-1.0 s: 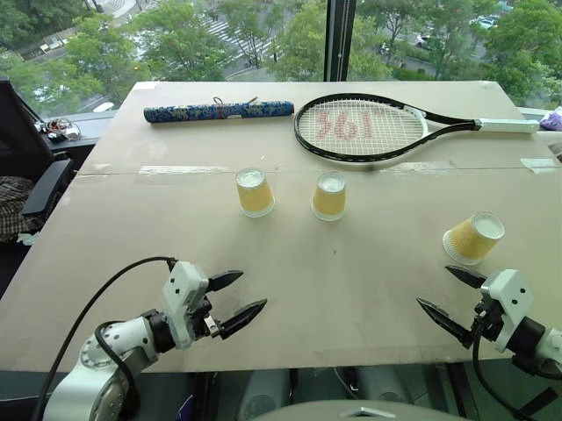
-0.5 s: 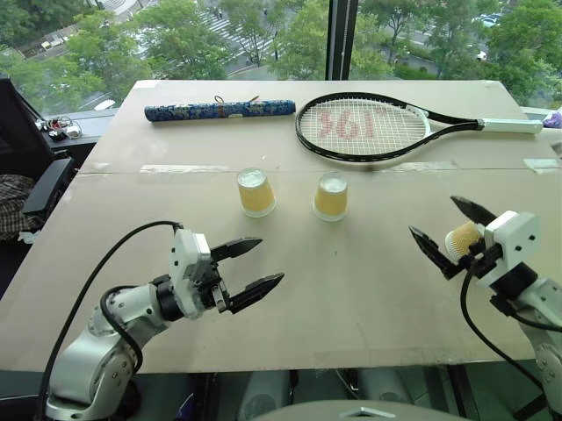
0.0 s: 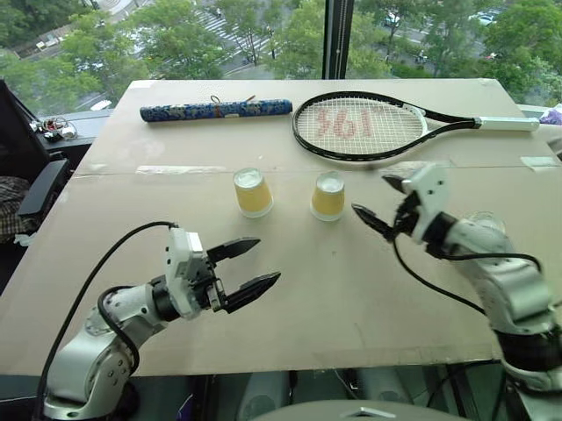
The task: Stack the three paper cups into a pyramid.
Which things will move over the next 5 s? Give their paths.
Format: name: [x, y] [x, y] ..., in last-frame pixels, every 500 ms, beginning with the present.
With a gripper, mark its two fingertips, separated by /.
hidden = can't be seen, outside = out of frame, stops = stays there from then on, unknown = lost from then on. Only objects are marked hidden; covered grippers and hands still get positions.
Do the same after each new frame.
yellow paper cup: [255, 193] [255, 193] [255, 193] [255, 193] [255, 193] [255, 193] [259, 193] [288, 217] [314, 232] [325, 231] [335, 232]
yellow paper cup: [329, 196] [333, 202] [337, 210] [362, 232] [367, 233] [367, 233] [367, 233] [367, 233] [367, 233] [371, 235] [378, 236]
yellow paper cup: [473, 239] [473, 239] [473, 239] [473, 239] [473, 239] hidden [473, 239] [479, 240] [479, 240] [483, 243] [485, 244]
left gripper: [261, 239]/[281, 273] [244, 246]/[267, 278] [232, 253]/[257, 285] [232, 247]/[256, 279] [221, 233]/[248, 261] [220, 192]/[246, 210] [251, 176]/[266, 189] [278, 196]/[291, 215] [307, 212]/[320, 232] [320, 212]/[332, 232] [330, 213]/[342, 234]
right gripper: [382, 176]/[351, 204] [357, 185]/[331, 210] [346, 189]/[323, 212] [369, 210]/[348, 232] [370, 194]/[348, 227] [380, 198]/[369, 251] [421, 218]/[402, 269] [440, 221]/[414, 267] [446, 237]/[419, 281] [444, 241]/[417, 286] [444, 245]/[416, 289]

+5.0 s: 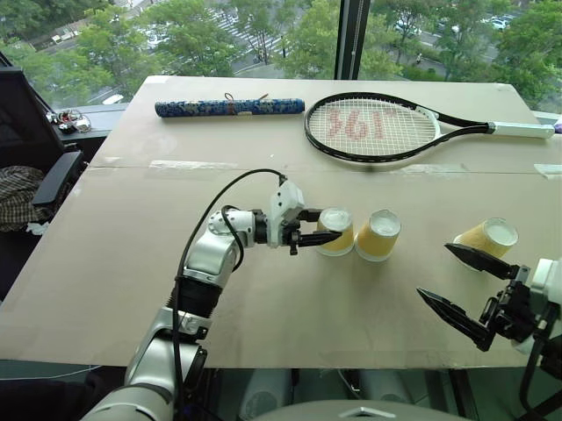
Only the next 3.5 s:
yellow paper cup: [485, 244] [482, 243] [483, 243] [459, 236] [393, 215] [367, 209] [368, 211] [369, 213]
left gripper: [330, 213]/[342, 234] [319, 221]/[329, 259] [304, 239]/[307, 285] [294, 247]/[296, 298] [256, 249]/[261, 291] [243, 250]/[252, 288] [241, 252]/[254, 287] [239, 255]/[257, 286]
right gripper: [444, 245]/[416, 289] [483, 231]/[445, 261] [524, 220]/[479, 228] [480, 216]/[449, 225] [405, 186]/[381, 212] [385, 185]/[364, 219] [411, 208]/[392, 246] [438, 230]/[419, 273]

